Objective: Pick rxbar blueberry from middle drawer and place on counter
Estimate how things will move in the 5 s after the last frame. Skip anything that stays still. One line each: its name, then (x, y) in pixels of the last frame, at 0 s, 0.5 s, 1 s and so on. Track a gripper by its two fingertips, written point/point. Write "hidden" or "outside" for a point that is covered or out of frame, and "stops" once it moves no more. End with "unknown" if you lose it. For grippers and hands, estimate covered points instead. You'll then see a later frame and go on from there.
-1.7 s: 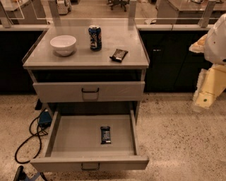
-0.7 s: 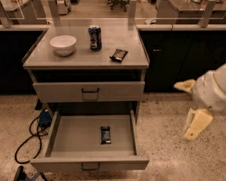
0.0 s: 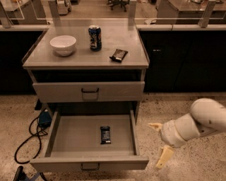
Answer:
robot gripper: (157, 168)/(148, 125) (145, 165)/(141, 124) (136, 159)/(136, 120) (128, 152)/(134, 115) (121, 144)/(131, 109) (119, 135)/(132, 103) (116, 134)/(128, 103) (110, 135)/(120, 104) (99, 140)/(108, 107) (94, 144)/(104, 111) (96, 144)/(105, 113)

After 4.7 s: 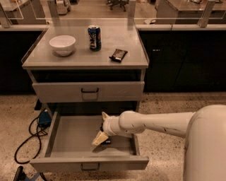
robot gripper: (93, 145)/(103, 112) (97, 143)/(107, 113) (101, 141)/(111, 113) (104, 141)/(113, 115) (105, 144)/(114, 117) (102, 150)/(111, 122) (97, 151)/(104, 122) (91, 149)/(98, 120) (93, 146)/(100, 118) (99, 147)/(109, 119) (101, 149)/(111, 121)

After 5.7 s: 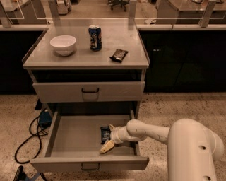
blue rxbar blueberry: (106, 135) (106, 135) (105, 135) (106, 134) (110, 126) (112, 121) (112, 121) (113, 117) (114, 104) (111, 83) (107, 62)
robot gripper: (100, 152)/(110, 125) (100, 151)/(110, 125) (100, 147)/(109, 125) (101, 142)/(109, 124) (104, 132)/(112, 116) (105, 127)/(114, 111) (105, 130)/(114, 111) (106, 125)/(115, 107) (108, 111)/(117, 94) (104, 92)/(114, 72) (100, 72)/(111, 50)

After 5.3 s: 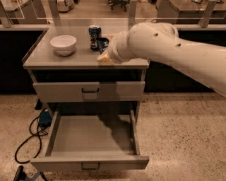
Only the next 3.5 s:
blue rxbar blueberry: (105, 48) (107, 38) (112, 38) (117, 44) (118, 47) (118, 47) (118, 49) (117, 53)
robot gripper: (98, 59)/(109, 36) (100, 47)/(111, 26) (106, 45)/(116, 26) (111, 49)/(121, 32) (111, 50)/(123, 34) (111, 50)/(123, 34) (111, 52)/(124, 33) (110, 54)/(127, 30)

